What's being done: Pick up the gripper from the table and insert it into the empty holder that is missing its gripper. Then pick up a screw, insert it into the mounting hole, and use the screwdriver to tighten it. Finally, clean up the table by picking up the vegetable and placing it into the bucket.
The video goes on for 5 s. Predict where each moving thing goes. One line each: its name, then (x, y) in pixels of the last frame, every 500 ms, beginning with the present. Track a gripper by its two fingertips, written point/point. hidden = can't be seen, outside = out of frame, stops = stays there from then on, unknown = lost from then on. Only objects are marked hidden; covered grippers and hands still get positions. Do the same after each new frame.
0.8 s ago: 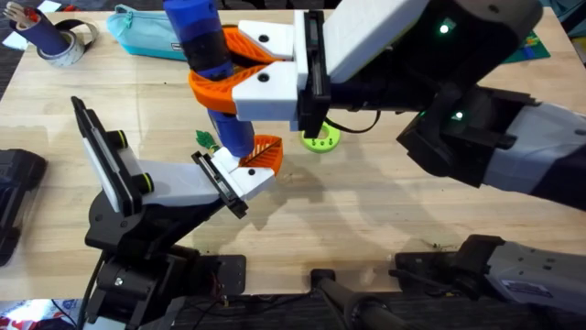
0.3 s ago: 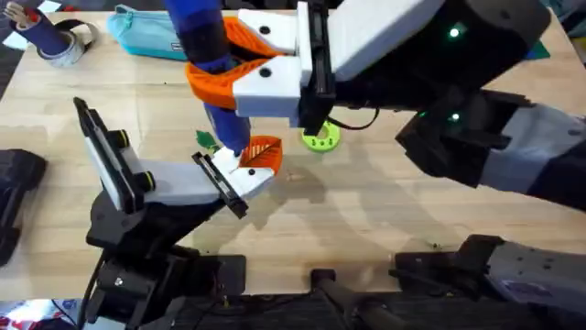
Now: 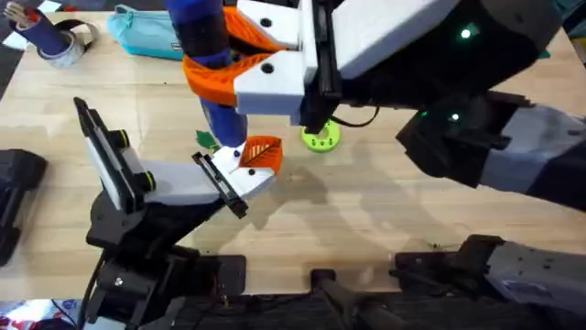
blue electric screwdriver: (208, 57) (211, 66) (208, 55) (208, 59) (207, 64) (207, 68) (208, 64) (211, 59) (208, 57) (237, 45) (287, 53)
robot's right gripper: (183, 54)/(184, 50) (186, 63)/(187, 58) (182, 52)/(183, 48) (182, 55)/(183, 50) (183, 63)/(183, 59) (185, 66)/(185, 63) (186, 62)/(187, 58) (190, 56)/(191, 53) (184, 49)/(185, 46) (179, 9)/(180, 4) (280, 31)/(281, 28)

